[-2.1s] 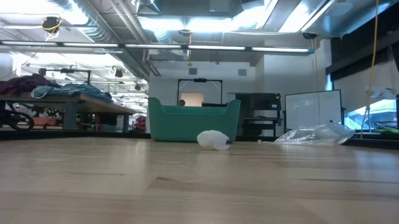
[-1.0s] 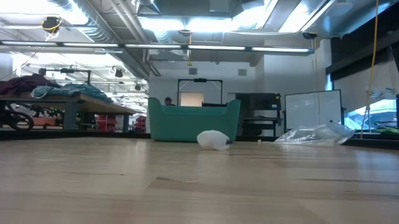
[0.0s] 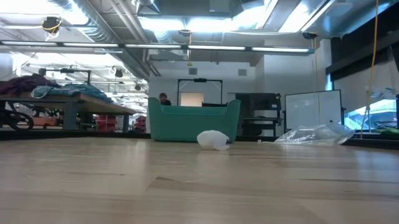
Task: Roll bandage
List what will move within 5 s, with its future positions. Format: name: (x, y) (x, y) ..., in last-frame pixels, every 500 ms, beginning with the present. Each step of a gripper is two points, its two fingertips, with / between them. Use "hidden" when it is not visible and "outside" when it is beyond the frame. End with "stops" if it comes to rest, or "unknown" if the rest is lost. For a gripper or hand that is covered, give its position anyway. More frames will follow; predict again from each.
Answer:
white rolled gauze bandage: hidden hidden hidden hidden hidden (204, 86) (200, 118) (200, 131) (201, 142) stops
robot's left gripper: outside outside outside outside outside outside (112, 77)/(105, 77) (113, 115)/(105, 114) (135, 88)/(128, 84) (150, 92)/(149, 89) (154, 97)/(153, 95)
robot's right gripper: outside outside outside outside outside (206, 76)/(205, 78) (204, 130)/(204, 129) (205, 126)/(204, 125) (259, 60)/(255, 62) (298, 130)/(306, 126) (304, 153)/(310, 150)

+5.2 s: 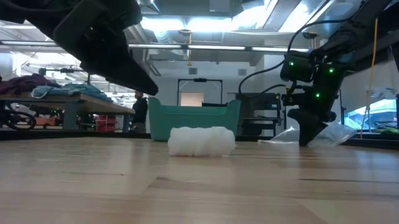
clear plastic zip bag: (314, 136) (277, 112) (239, 89) (215, 84) (219, 80) (244, 66) (244, 61) (237, 60) (226, 61) (223, 60) (214, 58)
robot's left gripper: (154, 97)/(153, 96) (166, 60)/(164, 58) (185, 16)/(183, 13) (198, 28)/(195, 26) (195, 39)/(193, 40) (194, 32)/(194, 32) (189, 21)/(189, 21) (188, 23)/(188, 22) (189, 21)/(189, 20) outside outside
robot's right gripper: (305, 153)/(306, 153) (291, 128)/(291, 128) (256, 42)/(256, 42) (225, 32)/(225, 33) (219, 12)/(219, 12) outside outside outside outside outside outside

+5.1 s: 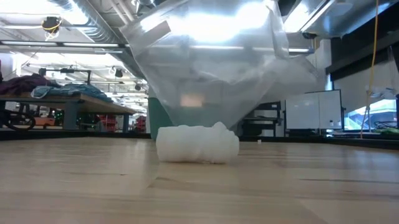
clear plastic zip bag: (213, 58) (210, 58) (224, 62) (249, 68) (247, 68) (245, 67) (245, 68) (248, 67) stops
robot's left gripper: outside outside outside (205, 27)/(205, 27) (155, 72)/(155, 72) (151, 76)/(150, 76) (155, 32)/(146, 25) (184, 4)/outside (198, 16)/(197, 5) (205, 19)/(206, 9) (204, 11)/outside

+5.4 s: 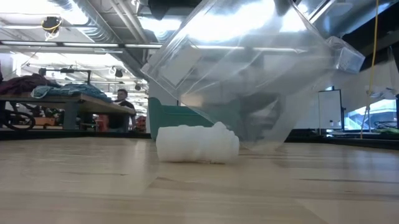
clear plastic zip bag: (249, 67) (249, 67) (249, 67) (250, 67) (251, 66) (250, 63) (238, 56) (227, 49) (190, 53) (147, 61) (143, 67)
robot's left gripper: (202, 10)/outside (201, 15)/(201, 3) (206, 17)/(206, 4) (203, 14)/(203, 1) (204, 17)/(204, 6) (204, 17)/(204, 7) (200, 20)/(198, 7) (186, 36)/(185, 35) (128, 24)/(128, 24) (122, 31)/(122, 31) (121, 31)/(121, 31)
robot's right gripper: outside outside outside outside outside outside outside outside outside outside (138, 22)/(141, 17)

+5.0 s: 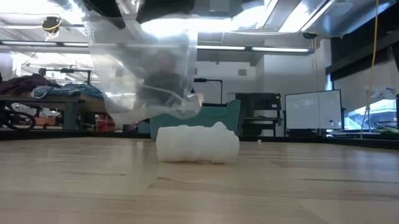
white rolled gauze bandage: (198, 144) (198, 144) (198, 144) (198, 144) (198, 144) (198, 144) (198, 144) (196, 144) (191, 145) hidden (127, 31)
clear plastic zip bag: (143, 67) (141, 61) (136, 70) (95, 89) (96, 86) (97, 85) (96, 85) (95, 85) (94, 85) (94, 85) (97, 89)
robot's left gripper: (121, 31)/(121, 31) (119, 30)/(119, 30) (123, 30)/(123, 30) (114, 51)/(114, 51) (106, 58)/(106, 58) (106, 58)/(106, 58) (106, 58)/(106, 58) (104, 59)/(104, 59) (104, 59)/(104, 59) (102, 59)/(102, 59) (107, 57)/(107, 57)
robot's right gripper: (138, 22)/(141, 17) (130, 11)/(134, 5) (126, 39)/(129, 36) (104, 57)/(109, 56) (111, 29)/(117, 33) outside/(147, 0) (255, 81)/(234, 87) (220, 144)/(215, 142) (202, 152)/(202, 148) outside/(182, 0) (140, 24)/(143, 27)

